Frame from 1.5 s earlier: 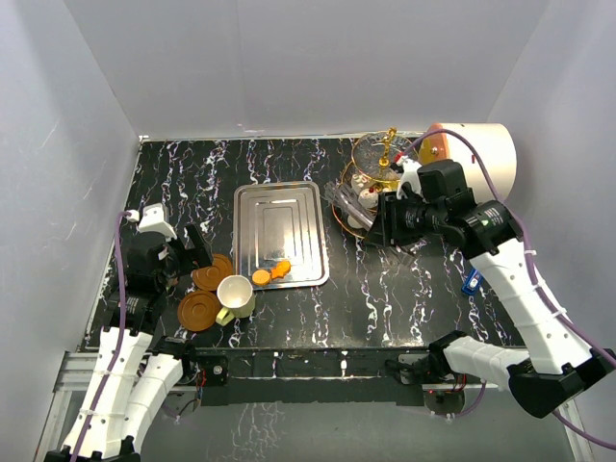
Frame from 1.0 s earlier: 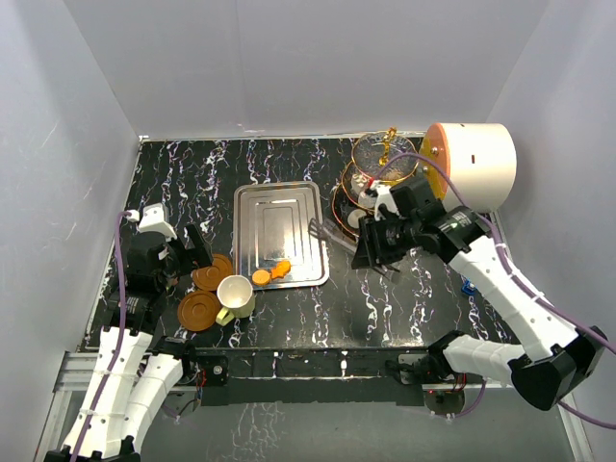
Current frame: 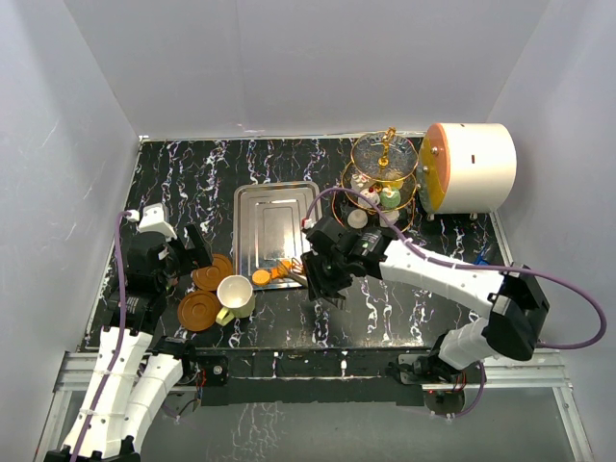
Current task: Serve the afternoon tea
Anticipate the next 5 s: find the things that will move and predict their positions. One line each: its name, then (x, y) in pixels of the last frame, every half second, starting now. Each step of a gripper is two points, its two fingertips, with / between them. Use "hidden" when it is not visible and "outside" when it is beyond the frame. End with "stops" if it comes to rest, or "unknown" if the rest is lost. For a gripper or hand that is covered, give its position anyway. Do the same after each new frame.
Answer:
metal tongs: (310, 282) (306, 285) (302, 288) (299, 288) (299, 275) (301, 273) (302, 277) (305, 285) stops
robot's right gripper: (311, 297)/(323, 292) (302, 293)/(314, 288) (297, 298)/(310, 291) (308, 294)/(318, 288) (306, 285)/(316, 278) (304, 285)/(317, 278) (306, 291)/(321, 284) (309, 295)/(323, 289) stops

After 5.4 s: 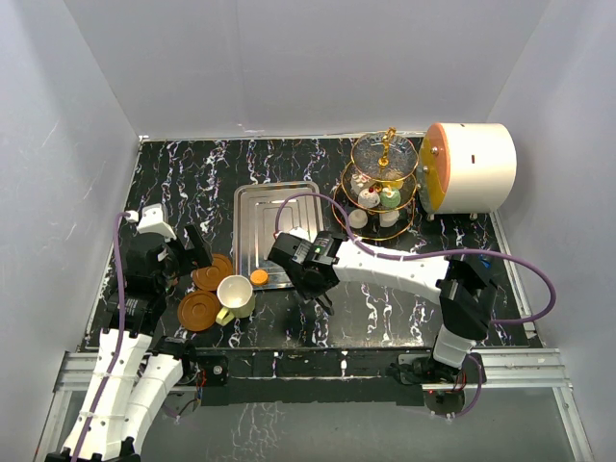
metal tongs: (304, 288) (304, 289) (303, 285) (302, 283) (301, 284) (301, 283) (301, 280) (301, 266) (321, 221) (342, 177) (360, 173)
orange fish-shaped cookie: hidden hidden hidden hidden hidden hidden hidden (284, 253) (303, 199) (323, 145) (344, 143)
robot's right gripper: (311, 297)/(322, 290) (313, 298)/(323, 291) (311, 293)/(320, 287) (311, 292)/(320, 286) (309, 294)/(320, 286) (310, 293)/(319, 287) (308, 291)/(317, 285) (299, 274)/(308, 267) (311, 209)/(323, 205) (337, 185)/(349, 182) (365, 186)/(377, 184)

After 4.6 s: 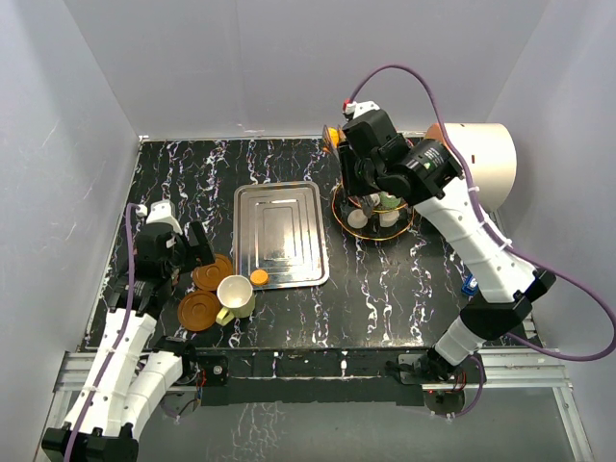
metal tongs: (349, 172) (364, 174) (379, 175) (374, 176) (370, 176) (364, 178) (338, 218) (314, 253) (299, 258) (286, 263) (284, 267)
orange fish-shaped cookie: (331, 139) (349, 145) (366, 151) stops
robot's left gripper: (175, 255)/(211, 246) (175, 256)/(210, 246) (176, 256)/(211, 247) (175, 256)/(210, 247) (175, 256)/(210, 246) (167, 255)/(203, 244) (157, 257)/(192, 240) (152, 258)/(188, 242) (143, 265)/(178, 246) stops
robot's right gripper: (346, 185)/(358, 182) (368, 187)/(380, 185) (376, 188)/(388, 186) (377, 189)/(393, 186) (372, 188)/(389, 186) (361, 193)/(375, 191) (334, 239)/(347, 235) (319, 270)/(331, 263) (302, 267)/(314, 260) (290, 274)/(302, 267) (294, 282)/(305, 275)

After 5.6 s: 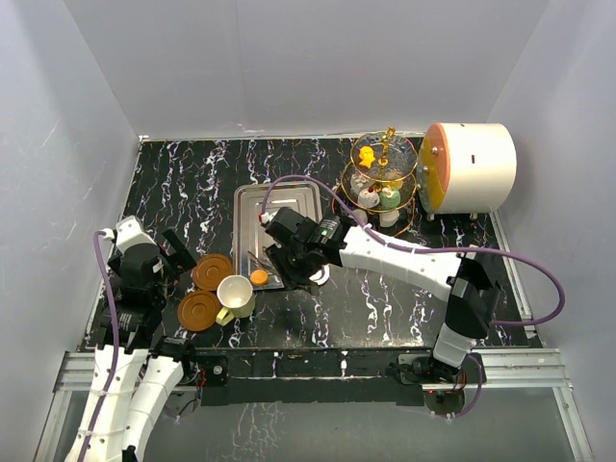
metal tongs: (282, 272) (285, 277) (287, 282) (283, 286) (281, 290) (285, 289) (280, 285) (279, 289) (282, 289) (288, 275) (290, 270)
robot's right gripper: (286, 286)/(297, 278) (286, 296)/(296, 288) (300, 292)/(309, 283) (286, 289)/(296, 281) (287, 300)/(297, 290) (297, 294)/(306, 284) (283, 293)/(293, 283) (283, 300)/(294, 289) (293, 296)/(303, 284) (297, 285)/(308, 275) (297, 284)/(309, 272)

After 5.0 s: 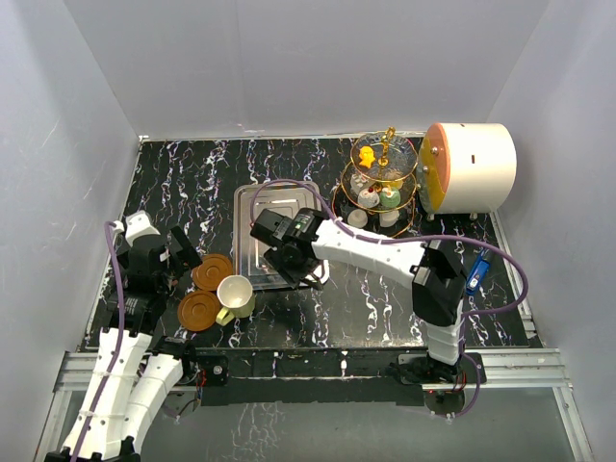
metal tongs: (290, 269) (285, 267) (287, 268) (289, 269) (286, 258) (299, 232) (350, 205) (390, 195) (414, 190) (409, 183) (406, 178)
round orange biscuit: hidden hidden hidden hidden hidden (284, 207) (331, 173) (379, 163) hidden hidden hidden
robot's right gripper: (297, 283)/(309, 272) (292, 280)/(304, 269) (296, 284)/(307, 274) (297, 283)/(308, 273) (293, 274)/(303, 266) (303, 245)/(315, 240) (349, 220)/(362, 218) (389, 212)/(403, 212) (411, 203)/(425, 203) (402, 195)/(416, 195) (399, 192)/(418, 192)

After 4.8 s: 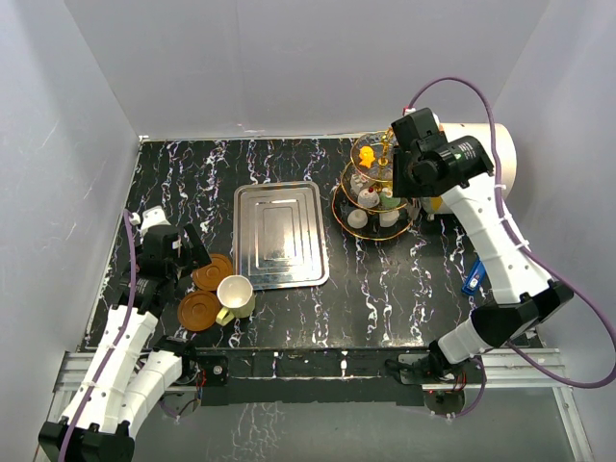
metal tongs: (406, 178) (407, 177) (424, 157) (391, 152) (349, 150) (321, 177) (297, 209) (278, 235) (276, 242) (273, 247) (271, 247)
robot's right gripper: (401, 193)/(417, 192) (401, 191)/(421, 190) (418, 173)/(439, 175) (396, 150)/(413, 152) (347, 166)/(361, 166) (289, 255)/(302, 248) (286, 247)/(299, 243) (269, 252)/(283, 249) (275, 257)/(290, 253) (274, 256)/(297, 250) (284, 263)/(318, 259)

